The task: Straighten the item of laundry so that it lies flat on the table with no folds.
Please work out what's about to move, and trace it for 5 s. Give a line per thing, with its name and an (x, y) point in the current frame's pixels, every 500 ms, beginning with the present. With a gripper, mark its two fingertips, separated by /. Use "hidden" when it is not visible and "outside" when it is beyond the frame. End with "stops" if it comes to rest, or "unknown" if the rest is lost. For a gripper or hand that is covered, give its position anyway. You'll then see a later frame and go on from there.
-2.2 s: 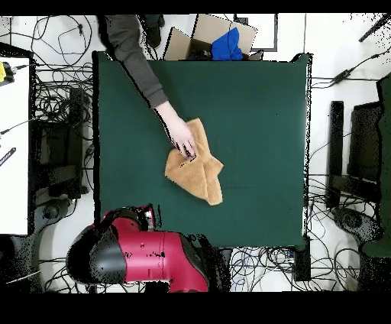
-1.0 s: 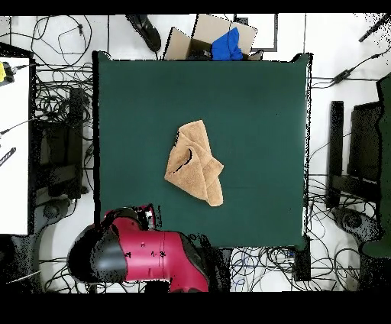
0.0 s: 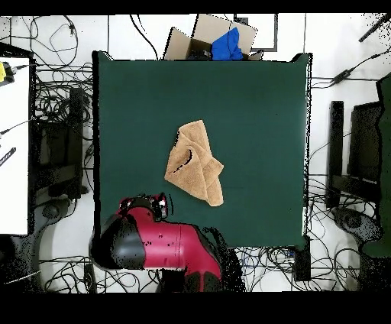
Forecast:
gripper: (146, 195)/(160, 193) (148, 192)/(161, 191) (153, 194)/(166, 193) (160, 191)/(173, 191) (163, 191)/(176, 190) (176, 182)/(189, 183) (184, 171)/(197, 172) (188, 158)/(201, 159) (189, 151)/(202, 152) (189, 142)/(202, 143) (185, 143)/(197, 143)

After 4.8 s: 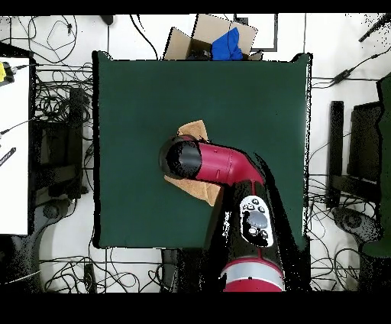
gripper: (186, 142)/(199, 142) (184, 146)/(196, 147) (187, 147)/(199, 147) (188, 146)/(200, 147) (188, 147)/(200, 147) (187, 148)/(198, 149) (187, 147)/(199, 148) (197, 146)/(197, 146) (199, 147)/(199, 147) (197, 146)/(197, 146) (195, 152)/(195, 152)

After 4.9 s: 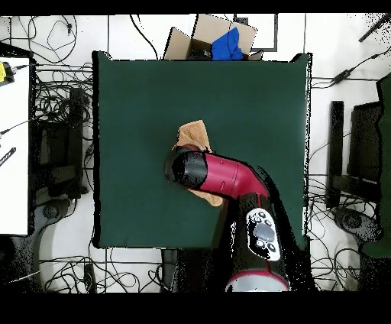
tan towel: (194, 163) (194, 163) (194, 163) (194, 162) (192, 162) (190, 161) (186, 161) (179, 162) (174, 162) (170, 163) (166, 164)
gripper: (195, 152)/(195, 152) (195, 150)/(195, 150) (195, 153)/(195, 153) (194, 164)/(194, 164) (195, 162)/(195, 162) (193, 159)/(193, 159) (187, 159)/(187, 159) (174, 160)/(174, 160) (162, 157)/(162, 157) (157, 159)/(157, 159) (148, 162)/(148, 162)

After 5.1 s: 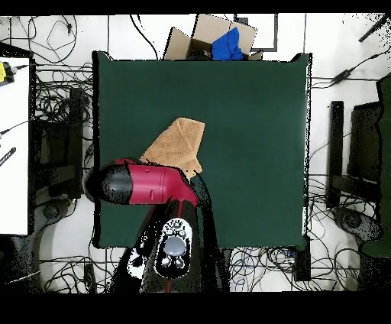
gripper: (146, 163)/(146, 163) (137, 168)/(137, 168) (138, 170)/(138, 170) (140, 168)/(140, 168) (140, 165)/(145, 166) (136, 164)/(147, 166) (151, 163)/(162, 166) (170, 152)/(181, 157) (173, 151)/(185, 156) (178, 153)/(189, 158) (177, 159)/(188, 164)

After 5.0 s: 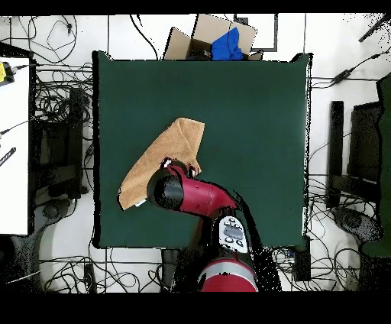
gripper: (177, 159)/(188, 164) (171, 163)/(182, 165) (166, 162)/(177, 162) (164, 163)/(176, 162) (163, 159)/(175, 157) (169, 163)/(180, 161) (169, 164)/(180, 162) (170, 163)/(181, 161) (177, 155)/(188, 154) (182, 153)/(193, 151) (182, 153)/(193, 151)

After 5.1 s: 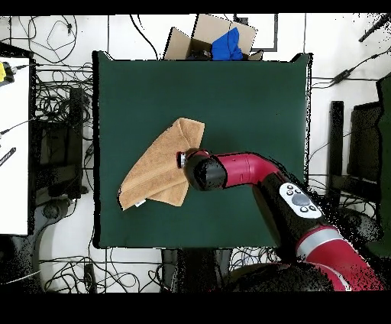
gripper: (182, 153)/(193, 151) (183, 154)/(195, 153) (186, 157)/(197, 155) (187, 157)/(198, 156) (186, 159)/(197, 157) (183, 164)/(194, 162) (183, 165)/(194, 163) (187, 165)/(198, 163) (188, 165)/(199, 164) (185, 167)/(196, 165) (185, 167)/(195, 166)

